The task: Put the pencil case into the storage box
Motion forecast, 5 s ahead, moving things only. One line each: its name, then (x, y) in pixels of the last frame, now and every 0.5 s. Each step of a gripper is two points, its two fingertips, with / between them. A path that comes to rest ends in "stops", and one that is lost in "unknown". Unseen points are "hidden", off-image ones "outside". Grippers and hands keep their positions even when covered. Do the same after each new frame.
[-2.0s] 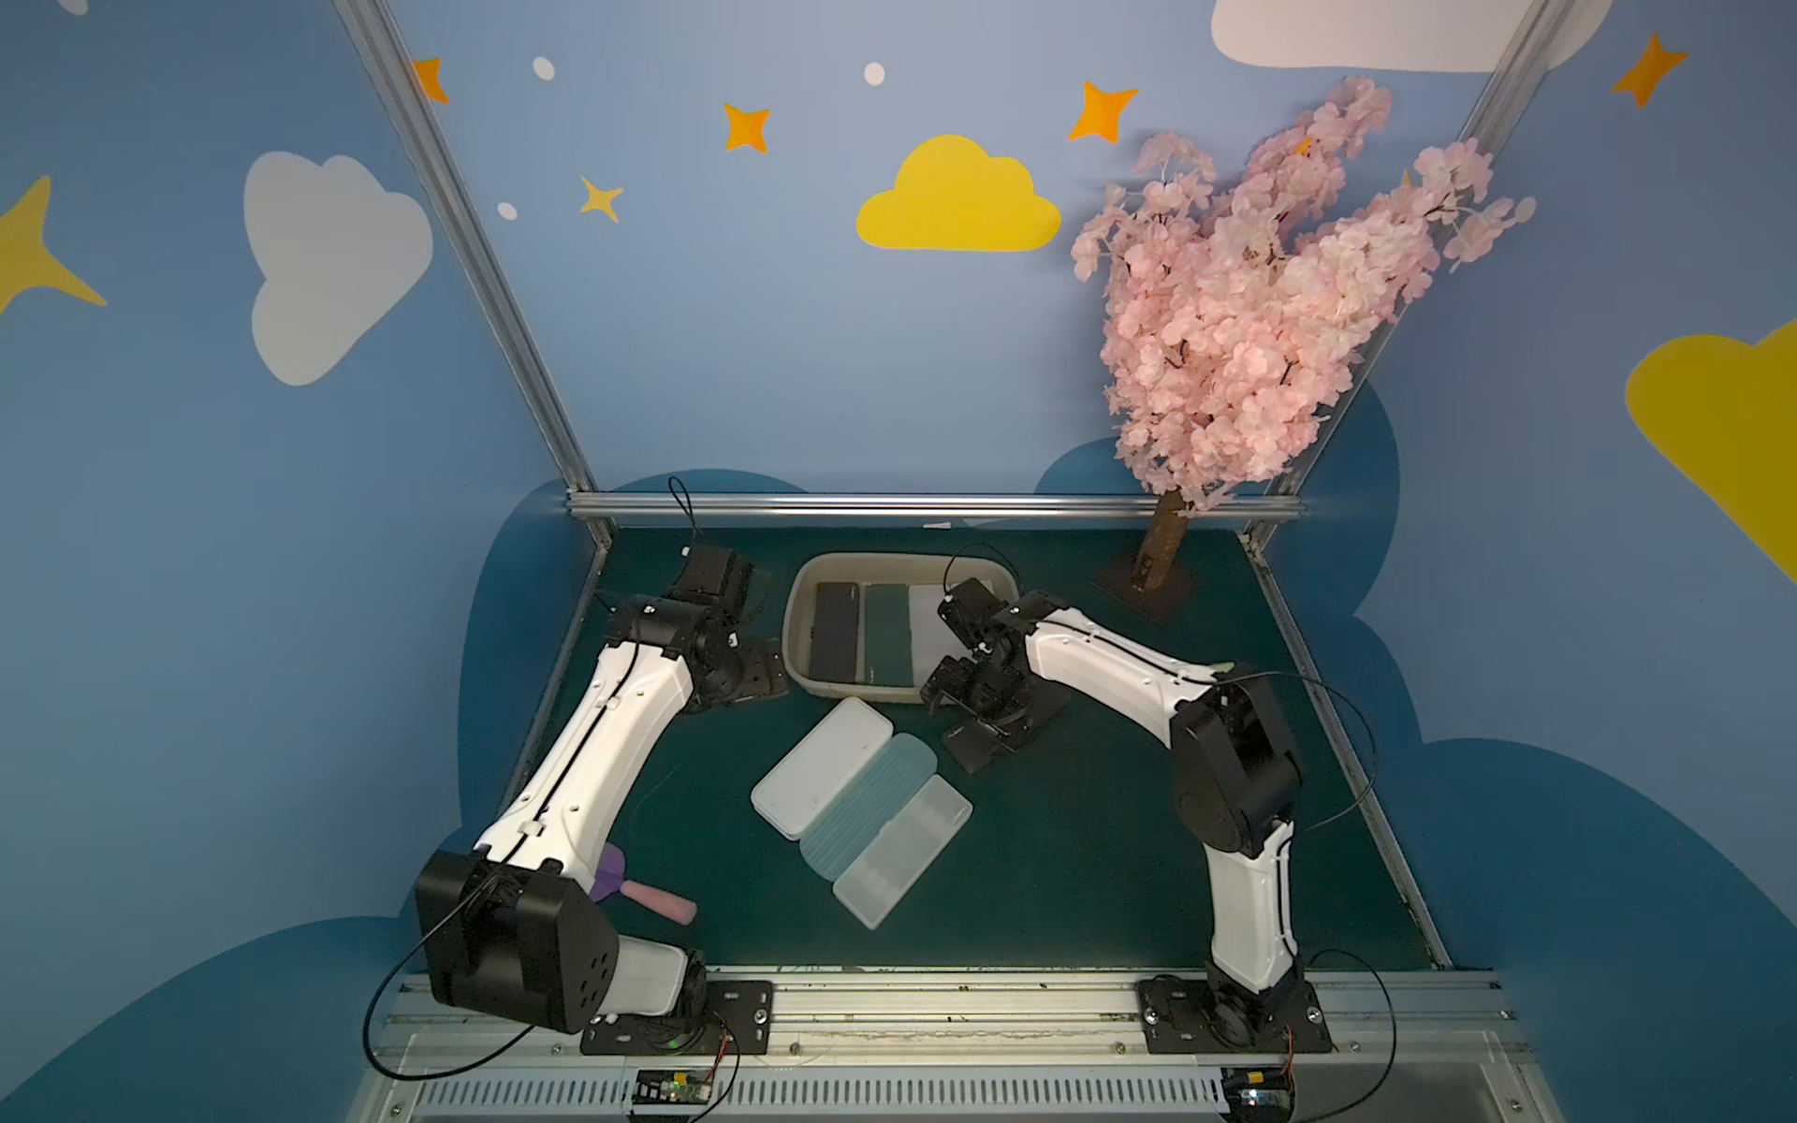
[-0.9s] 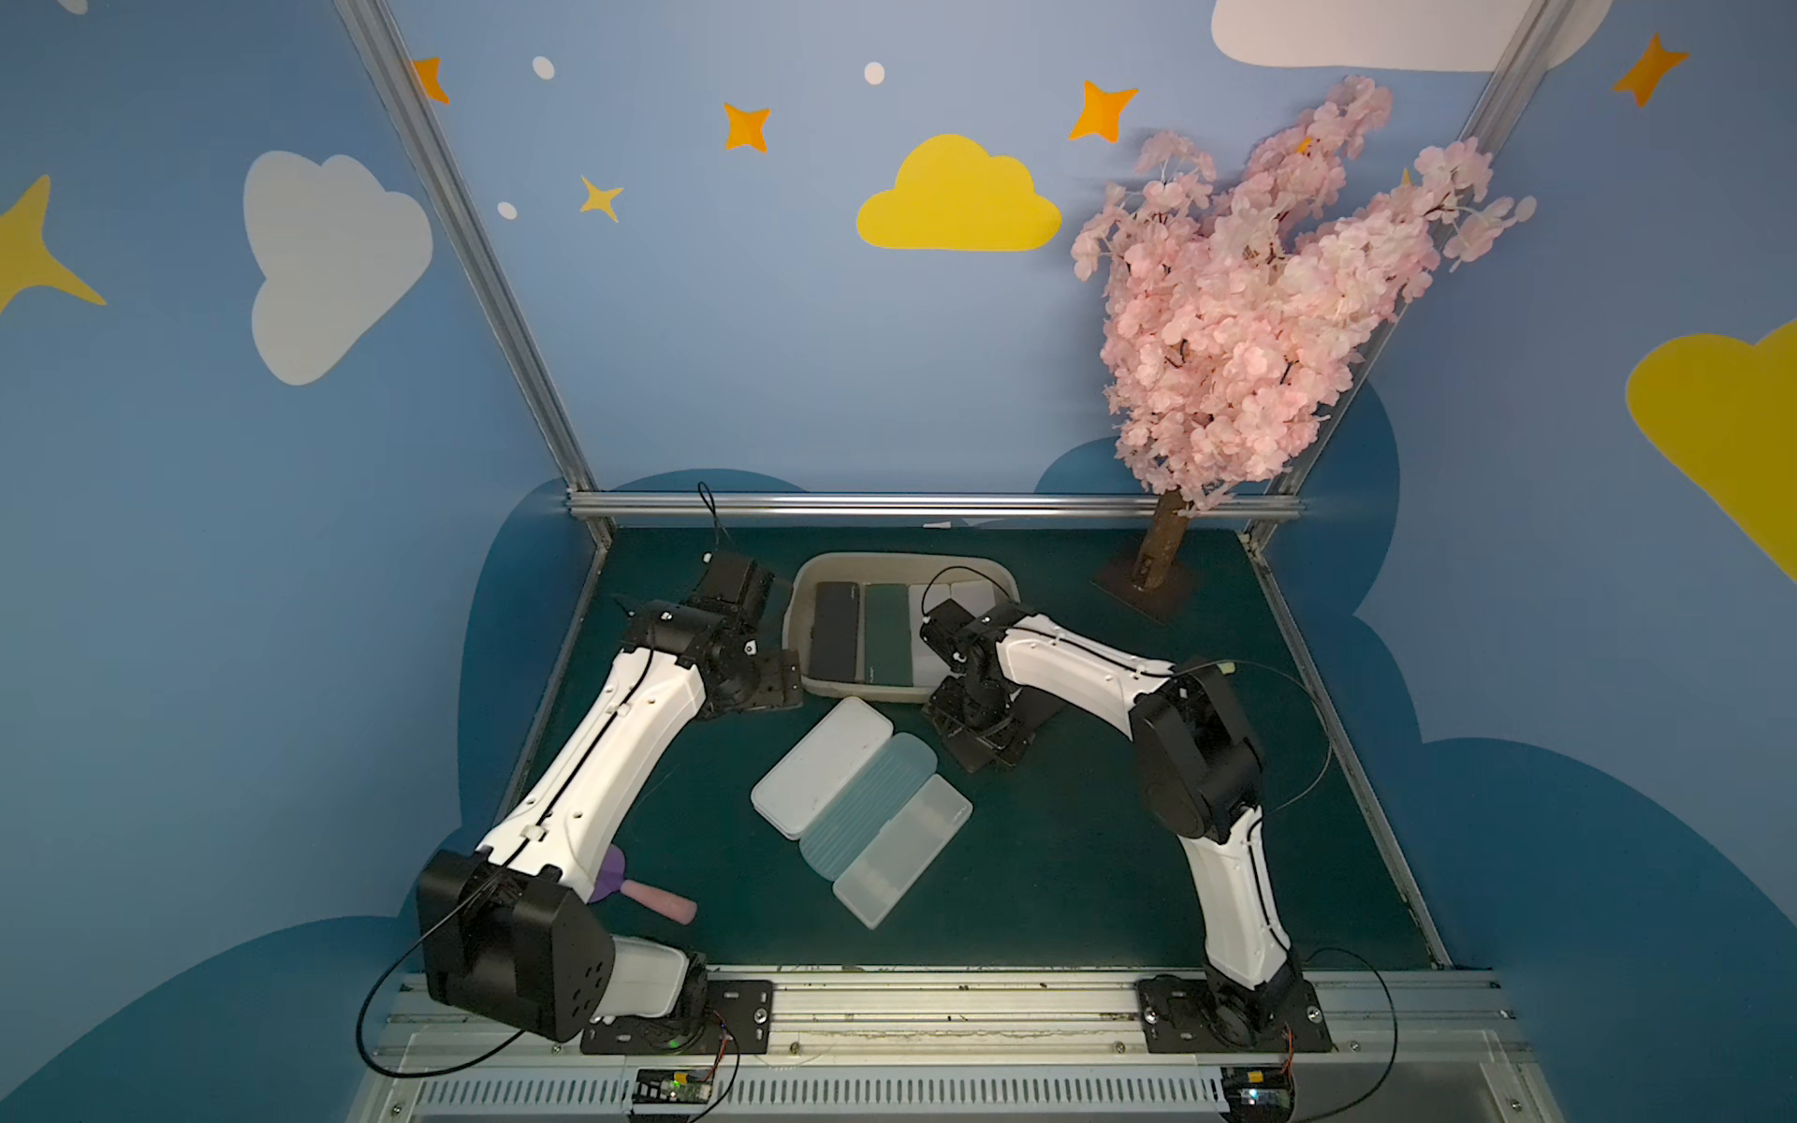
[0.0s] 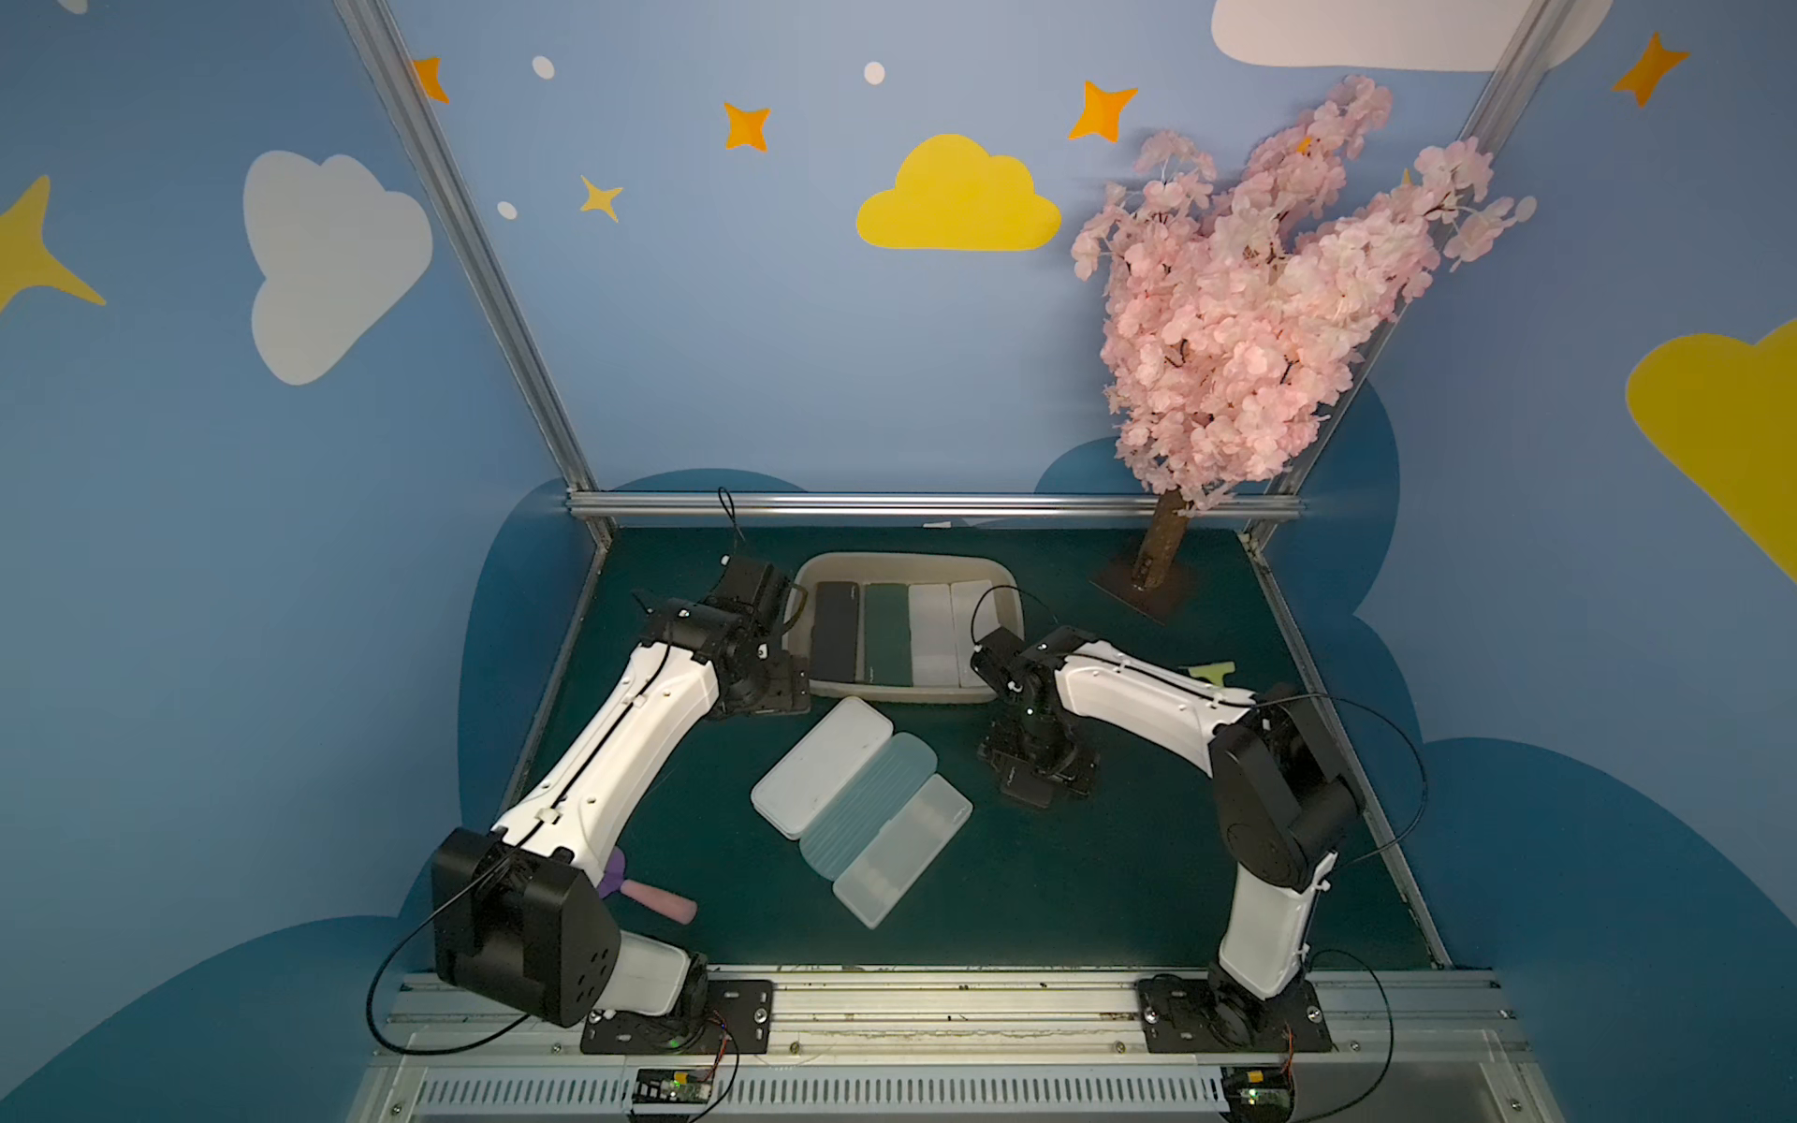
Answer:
black pencil case: (1039, 744) (1039, 744) (1039, 744) (1066, 730) (1047, 604) (998, 600) (979, 620) stops
left gripper: (806, 702)/(727, 707) (806, 681)/(729, 686) (803, 671)/(727, 677) (803, 671)/(727, 677) (800, 668)/(724, 677) (791, 674)/(715, 684) (786, 677)/(710, 688) (800, 698)/(722, 705) (817, 724)/(736, 727) (862, 764)/(786, 744) (879, 775)/(800, 750)
right gripper: (991, 755)/(1078, 783) (998, 736)/(1085, 767) (1002, 741)/(1075, 764) (1033, 730)/(1097, 747) (1019, 620)/(1081, 623) (968, 615)/(1030, 618) (948, 628)/(1010, 629) (974, 617)/(1047, 622) (1002, 595)/(1089, 606) (1045, 671)/(1132, 682) (1045, 677)/(1132, 693)

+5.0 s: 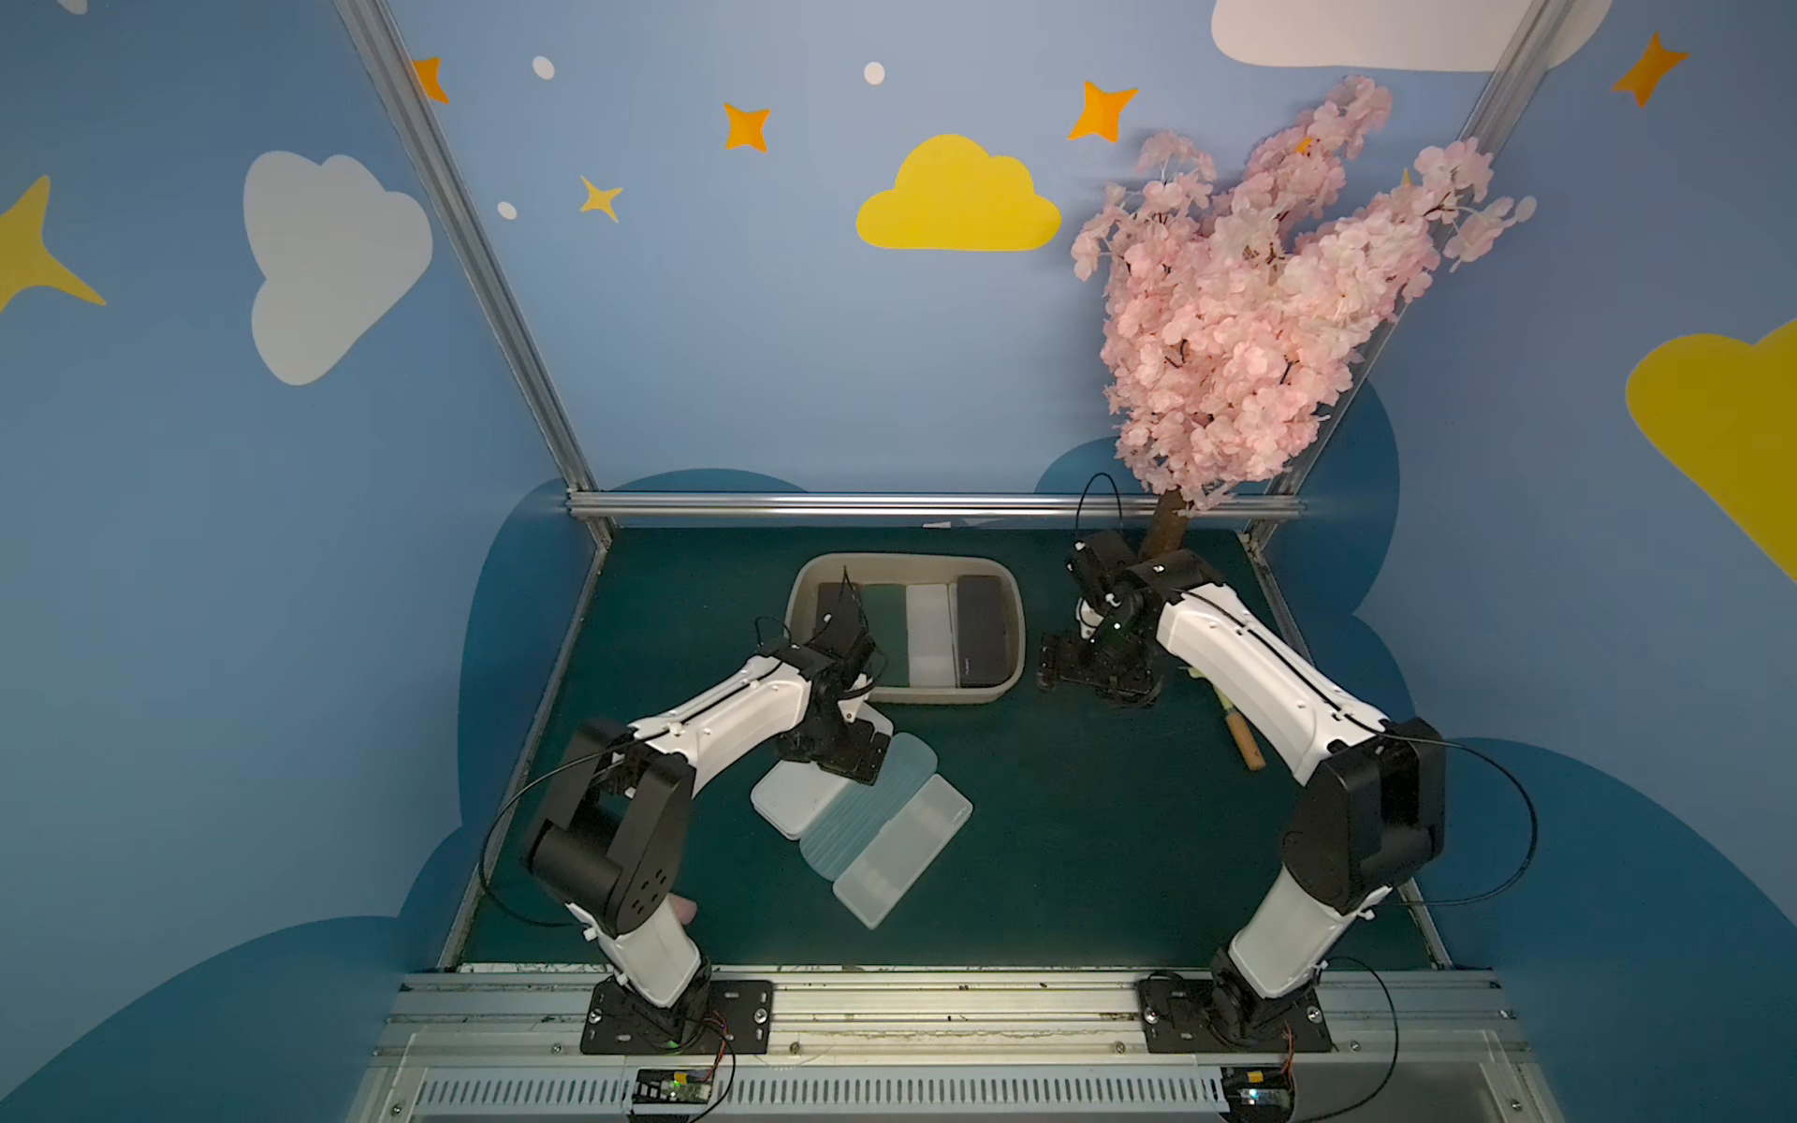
frosted translucent pencil case: (904, 851) (904, 851) (904, 851) (904, 851) (904, 851) (904, 851) (904, 851) (911, 856) (927, 866) (938, 854) (915, 778)
left gripper: (879, 775)/(800, 750) (921, 826)/(842, 792) (949, 858)/(870, 818) (954, 862)/(877, 821) (957, 865)/(881, 823) (954, 865)/(880, 823) (946, 868)/(881, 827) (946, 878)/(890, 841) (966, 886)/(903, 856) (974, 873)/(910, 848) (948, 795)/(884, 772)
right gripper: (1045, 677)/(1132, 693) (1052, 696)/(1137, 716) (1057, 709)/(1142, 731) (1062, 711)/(1148, 732) (1064, 712)/(1151, 732) (1064, 707)/(1151, 727) (1064, 705)/(1151, 724) (1066, 705)/(1153, 724) (1070, 706)/(1157, 725) (1070, 708)/(1157, 728) (1069, 689)/(1154, 711)

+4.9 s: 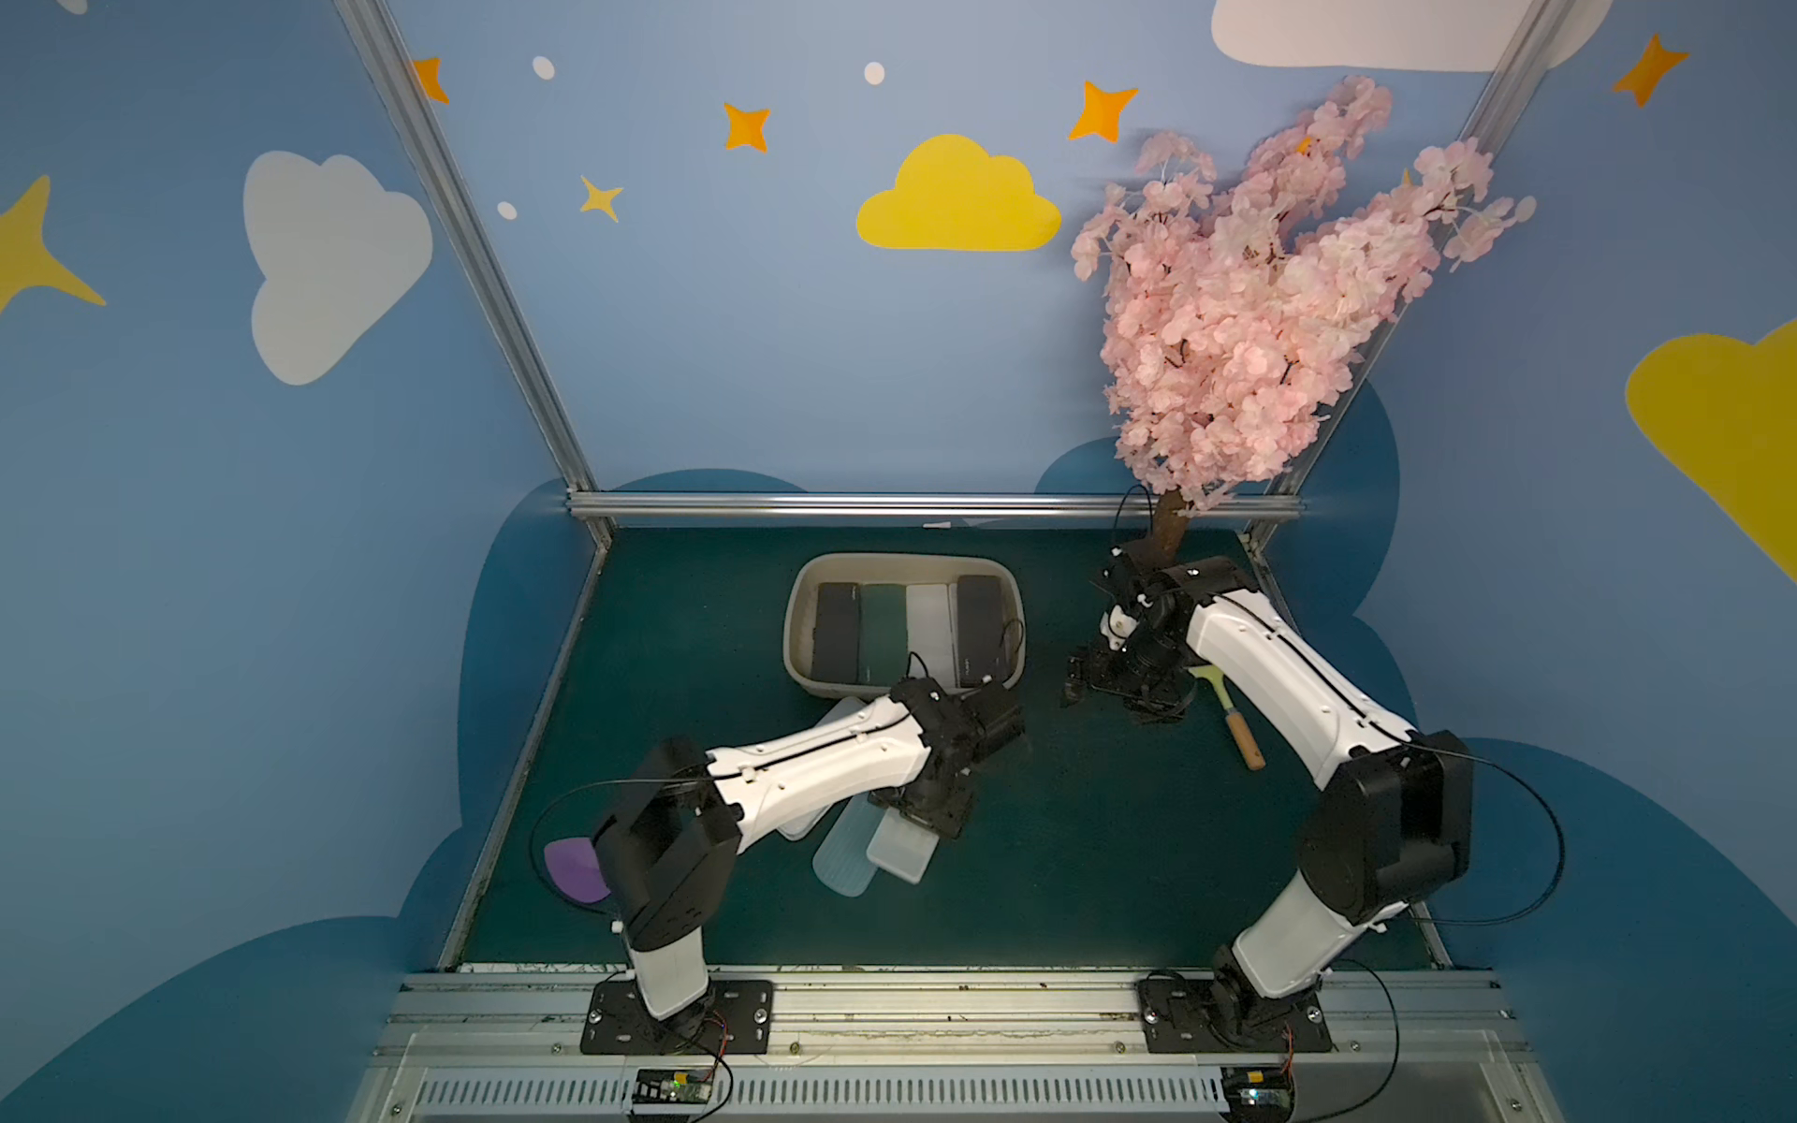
frosted translucent pencil case: (924, 803) (854, 618) (892, 614) (923, 620) (934, 630) stops
light blue pencil case: (873, 814) (873, 814) (873, 814) (873, 814) (873, 814) (873, 814) (873, 814) (873, 814) (873, 814) (880, 817) (939, 825)
left gripper: (957, 820)/(893, 795) (887, 629)/(826, 620) (922, 623)/(864, 617) (951, 626)/(895, 620) (963, 630)/(901, 625) (925, 632)/(852, 625) (815, 687)/(737, 694) (763, 728)/(682, 744) (756, 744)/(675, 762) stops
right gripper: (1070, 691)/(1154, 713) (1067, 679)/(1151, 699) (1069, 663)/(1149, 684) (1070, 655)/(1148, 679) (1066, 660)/(1146, 685) (1039, 661)/(1119, 691) (948, 725)/(1029, 755) (882, 775)/(961, 803) (854, 783)/(932, 813) (852, 795)/(922, 819) (911, 802)/(979, 815)

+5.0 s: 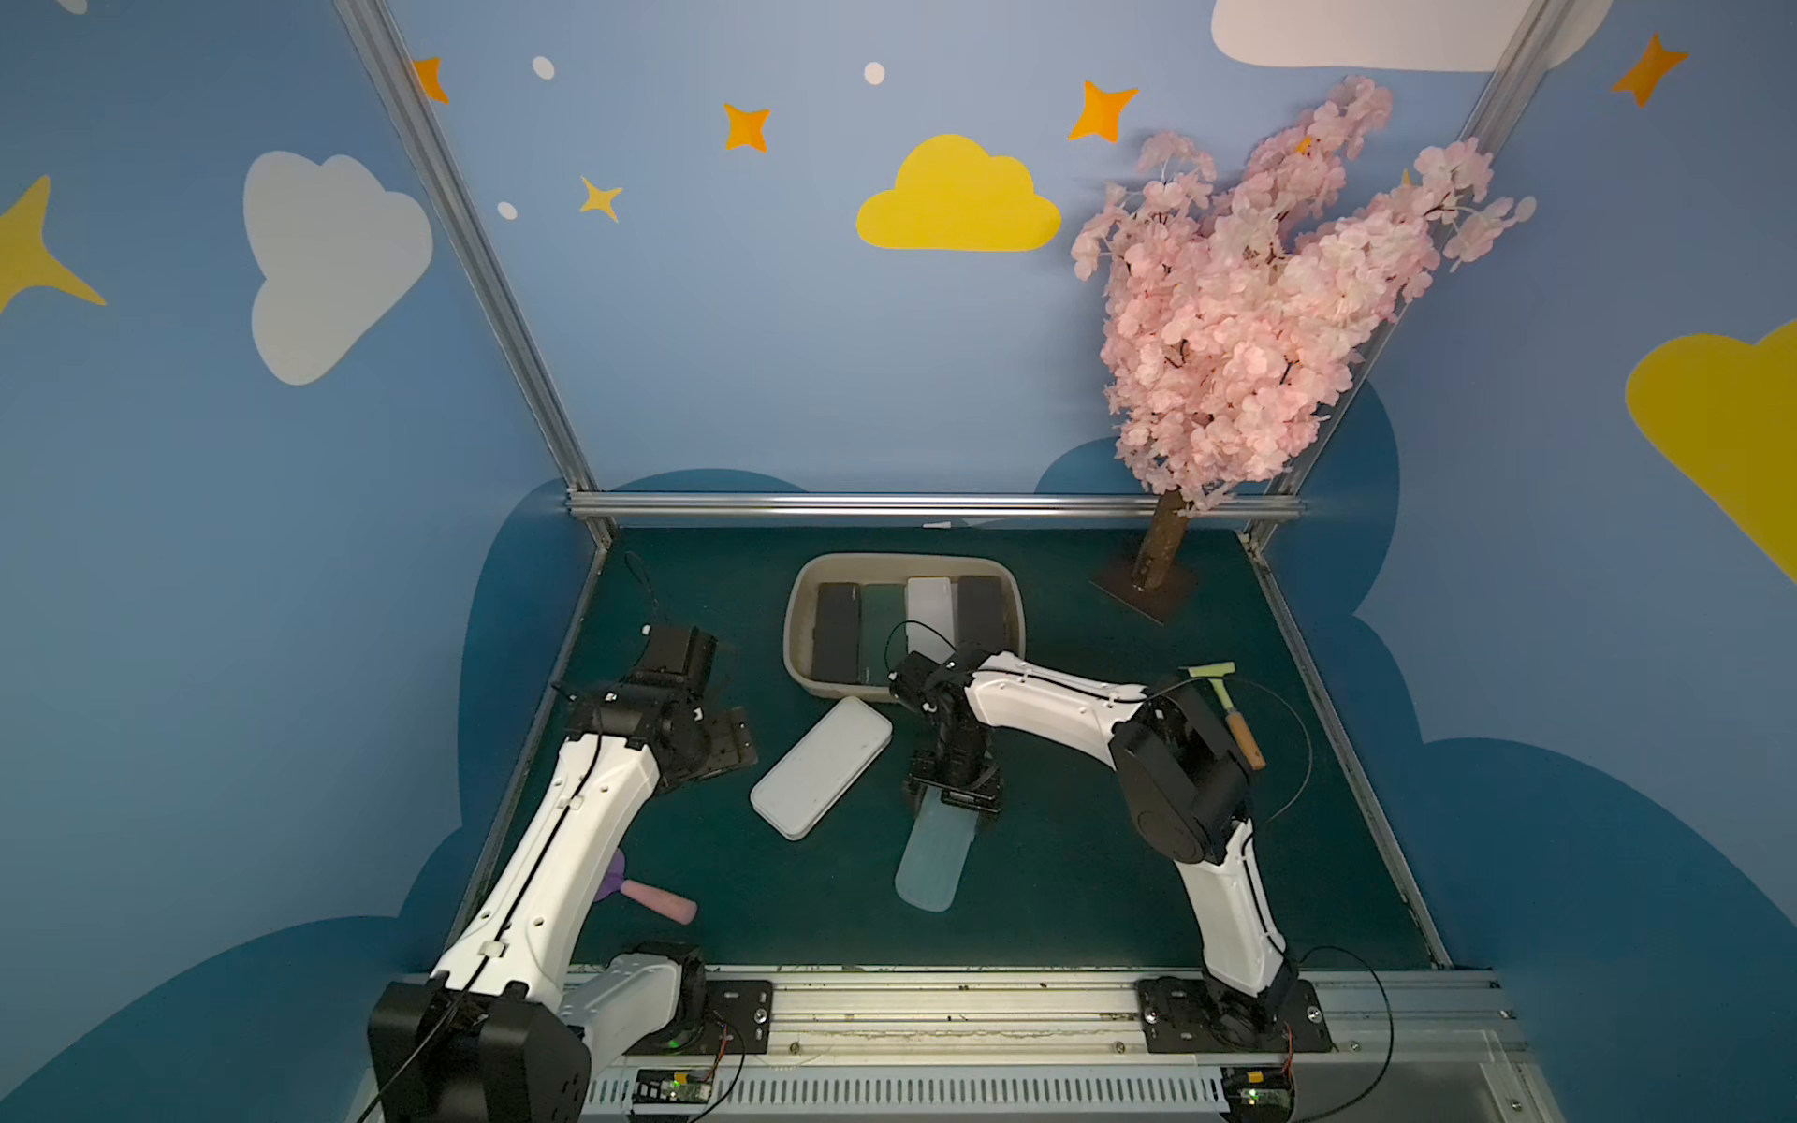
light blue pencil case: (943, 825) (946, 666) (907, 582) (872, 588) (870, 601) (876, 610) (883, 618) stops
left gripper: (750, 752)/(671, 775) (750, 744)/(671, 766) (758, 729)/(681, 751) (763, 722)/(687, 745) (763, 723)/(688, 745) (762, 725)/(688, 747) (761, 727)/(688, 749) (761, 729)/(690, 751) (770, 731)/(701, 754) (793, 733)/(728, 760) (821, 748)/(759, 777)
right gripper: (915, 803)/(983, 814) (915, 659)/(983, 661) (883, 588)/(940, 588) (850, 592)/(903, 594) (847, 602)/(900, 606) (854, 608)/(907, 612) (860, 613)/(914, 619) (857, 623)/(912, 629) (876, 615)/(937, 626) (888, 651)/(953, 675) (856, 733)/(920, 766)

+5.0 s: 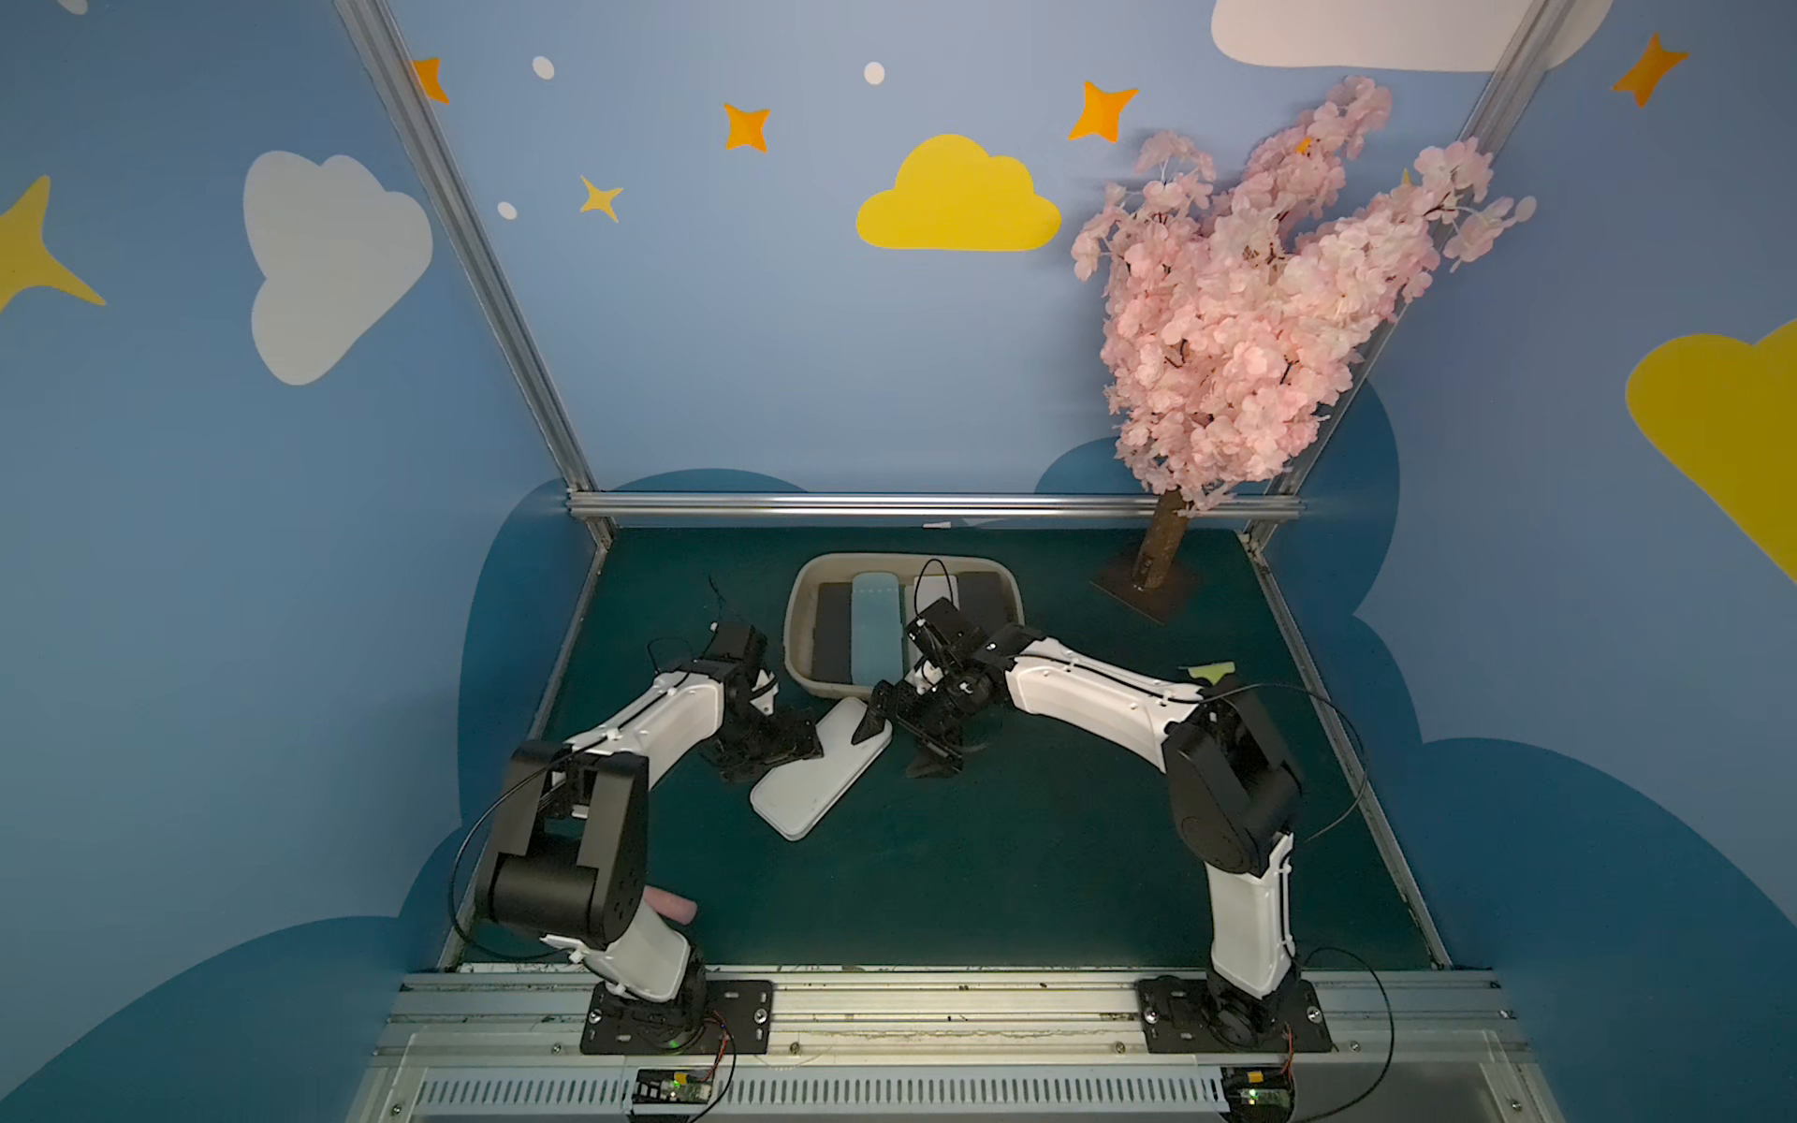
left gripper: (823, 750)/(761, 778) (856, 780)/(792, 797) (856, 785)/(794, 811) (852, 779)/(795, 812) (853, 771)/(801, 809) (852, 771)/(805, 807) (847, 776)/(802, 808) (849, 778)/(806, 807) stops
right gripper: (854, 738)/(918, 772) (856, 766)/(915, 806) (866, 757)/(922, 787) (847, 755)/(888, 777) (845, 751)/(886, 773) (843, 751)/(884, 770) (848, 732)/(875, 759) (853, 760)/(882, 780) (854, 783)/(890, 795) stops

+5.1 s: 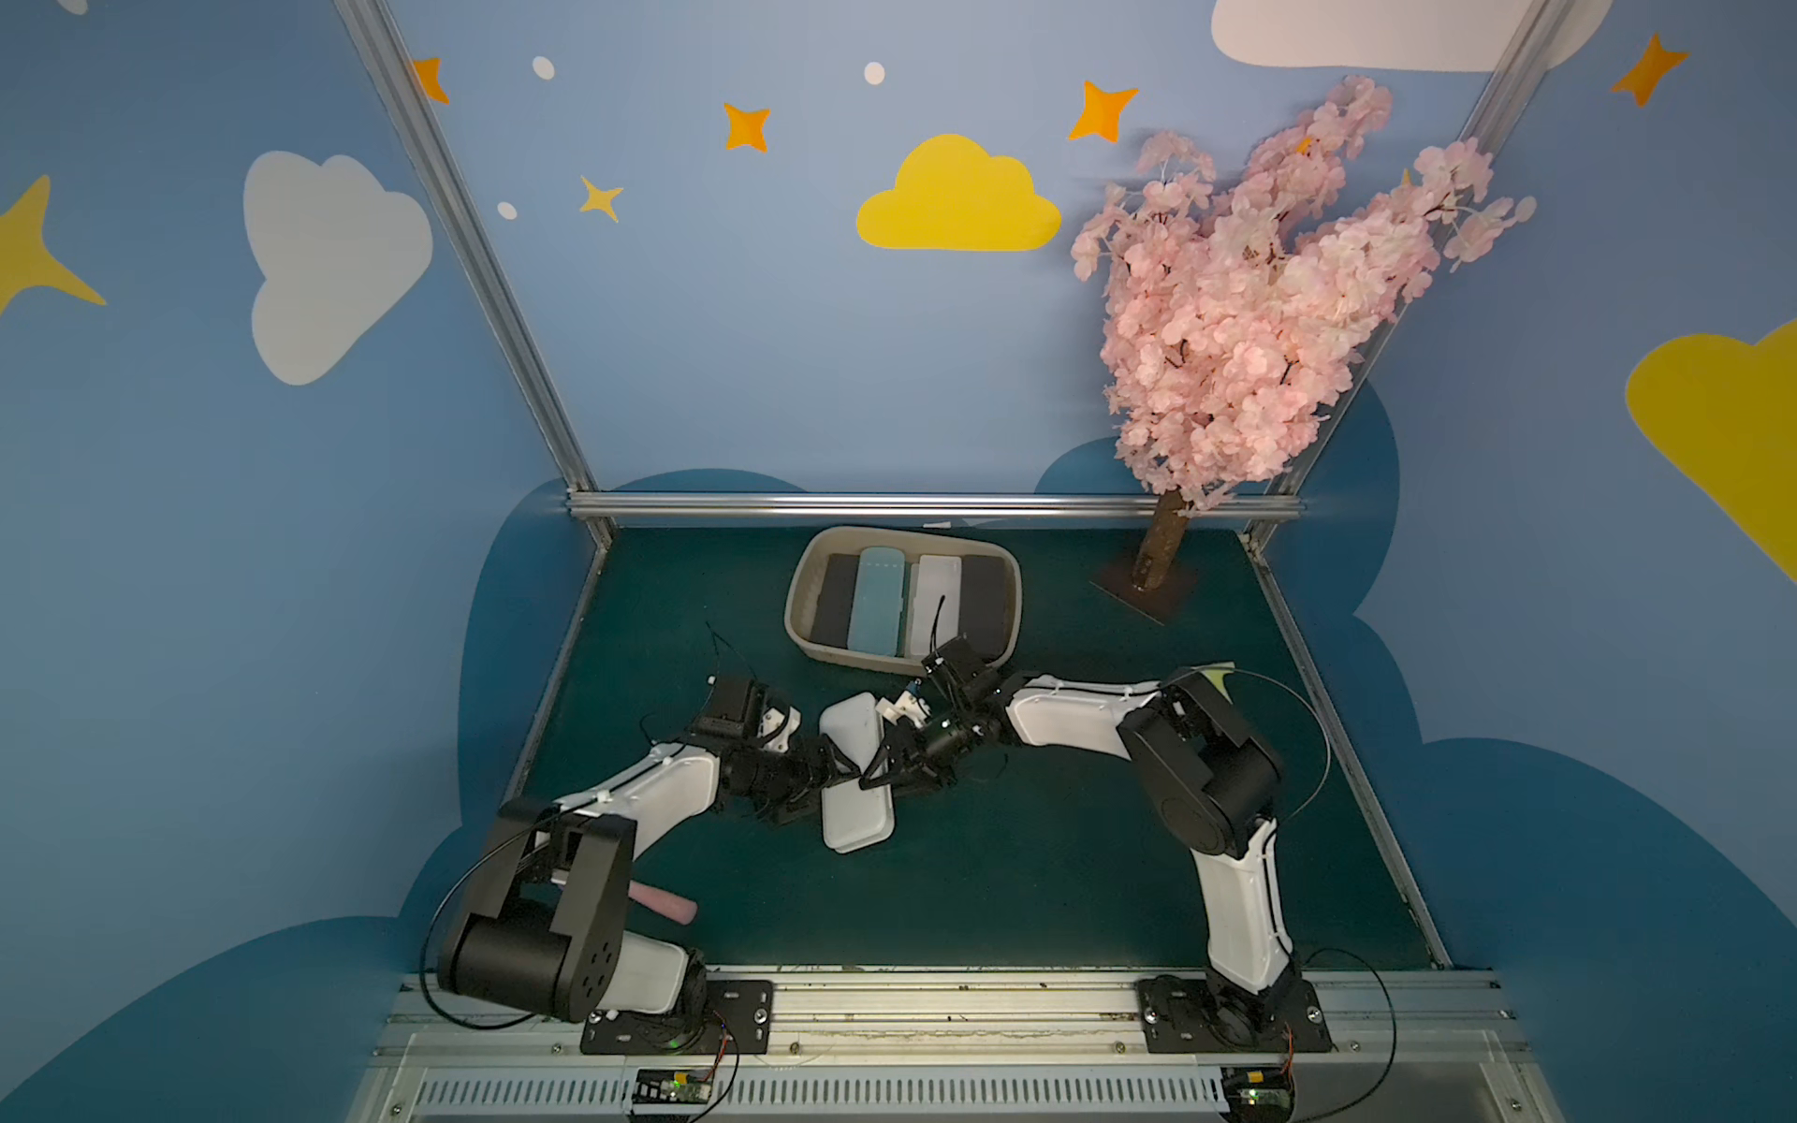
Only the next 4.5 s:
white pencil case: (856, 772) (884, 677) (845, 587) (843, 560) (852, 573) (872, 586) (866, 582) (845, 590) stops
left gripper: (859, 772)/(820, 803) (797, 730)/(758, 766) (780, 741)/(746, 783) (778, 754)/(742, 793) stops
right gripper: (859, 783)/(890, 786) (890, 693)/(924, 702) (841, 604)/(871, 619) (832, 579)/(863, 598) (843, 595)/(872, 611) (861, 609)/(890, 621) (858, 604)/(886, 618) (837, 606)/(871, 621) (840, 607)/(874, 624) (840, 617)/(880, 634)

